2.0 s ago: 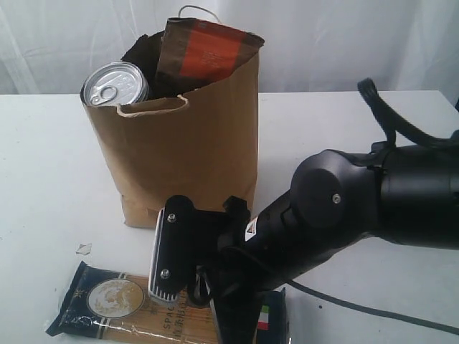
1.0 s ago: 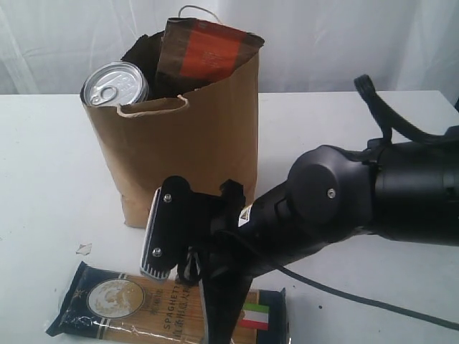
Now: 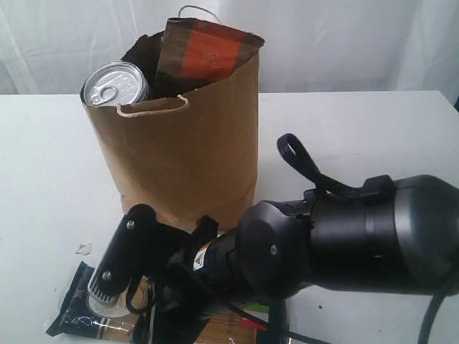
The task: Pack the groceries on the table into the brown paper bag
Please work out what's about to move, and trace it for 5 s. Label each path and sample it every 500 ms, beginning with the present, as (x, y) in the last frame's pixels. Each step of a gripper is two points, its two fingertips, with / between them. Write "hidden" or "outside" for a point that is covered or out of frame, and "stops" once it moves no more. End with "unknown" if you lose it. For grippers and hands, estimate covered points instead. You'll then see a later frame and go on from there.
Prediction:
spaghetti packet: (169, 311) (169, 311) (169, 311) (169, 311) (169, 311) (171, 314) (162, 321) (115, 279) hidden (140, 9) (176, 16)
robot's right gripper: (136, 339)/(160, 283) outside outside outside/(209, 265) outside/(167, 271) outside/(173, 290) (155, 335)/(166, 306) (107, 305)/(129, 280) outside outside outside

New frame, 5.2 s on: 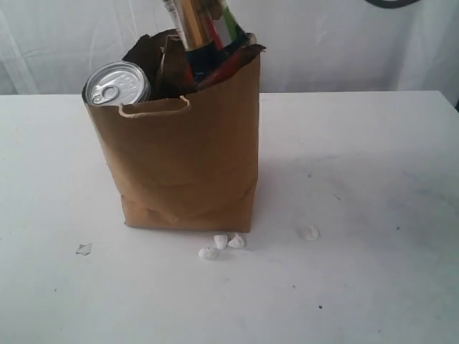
spaghetti packet: (199, 21) (189, 18) (178, 22) (171, 49) (171, 74) (169, 89) stops
robot's right gripper: outside outside outside (129, 5)/outside (130, 42)/(154, 29) (130, 41)/(154, 27) outside outside (447, 196)/(447, 196) (356, 212)/(356, 212) (318, 224)/(335, 211)

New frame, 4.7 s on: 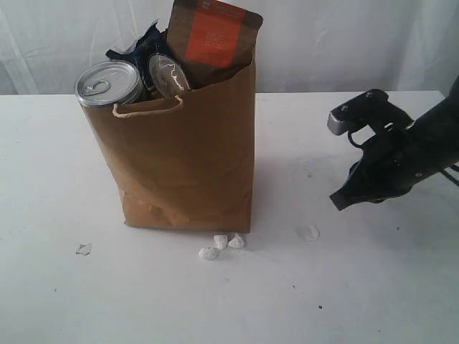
spaghetti packet: (168, 87) (168, 87) (168, 87) (168, 87) (168, 87) (168, 87) (168, 87) (168, 87) (168, 88) (170, 89) (178, 94)
small white garlic clove: (309, 232) (309, 232) (309, 232) hidden hidden (313, 178) (309, 13) (239, 17) (217, 22) (209, 22) hidden
robot's right gripper: (343, 198)/(344, 197) (314, 224)/(332, 211) (305, 234)/(323, 222) (305, 234)/(309, 231) (306, 224)/(308, 223) (323, 187)/(324, 186) outside (219, 30)/(220, 29) outside (207, 19)/(208, 18) (205, 31)/(205, 30)

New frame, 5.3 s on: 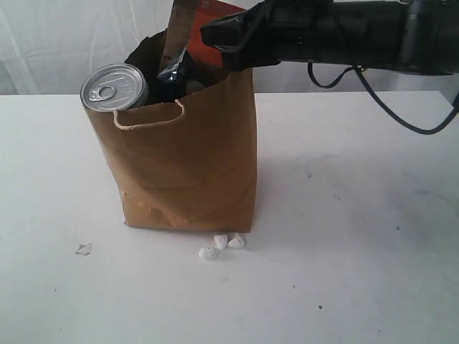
robot's right gripper: (203, 35)/(215, 28) (215, 24)/(233, 13) (335, 58)/(348, 42) (380, 147)/(382, 146) (290, 198)/(292, 198) (254, 226)/(255, 225) (246, 253)/(256, 240) (230, 250)/(243, 235) (231, 243)/(242, 231) (235, 244)/(239, 240) (232, 255)/(235, 252)

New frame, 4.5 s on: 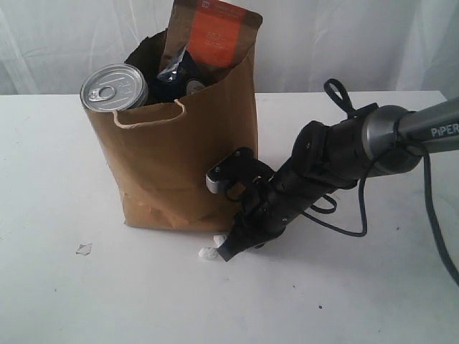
small white garlic clove: hidden hidden (189, 187) (152, 90) hidden hidden hidden hidden hidden hidden hidden
robot's right gripper: (235, 244)/(239, 240) (232, 255)/(235, 252) (190, 202)/(194, 200) (177, 4)/(183, 2) (211, 49)/(215, 47) (206, 48)/(223, 40) (430, 90)/(430, 90) (380, 177)/(380, 177) (263, 217)/(263, 217) (275, 235)/(275, 235) (264, 223)/(264, 223)

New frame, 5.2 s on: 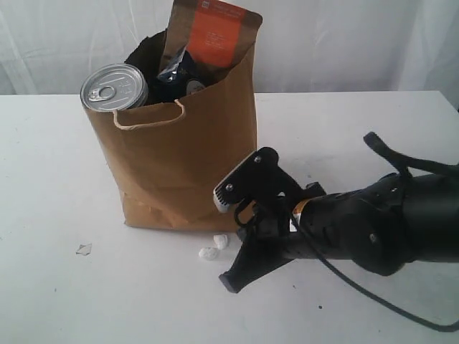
small white garlic clove: (208, 253) hidden hidden hidden hidden (204, 247) (211, 244) (236, 233) hidden (166, 14) hidden
robot's right gripper: (242, 238)/(242, 238) (221, 233)/(233, 221) (187, 248)/(207, 233) (194, 280)/(213, 255) (194, 253)/(216, 235) (203, 258)/(214, 250) (209, 238)/(210, 237) (262, 281)/(263, 281) (188, 15)/(189, 15) (158, 46)/(158, 45) (212, 33)/(215, 31)

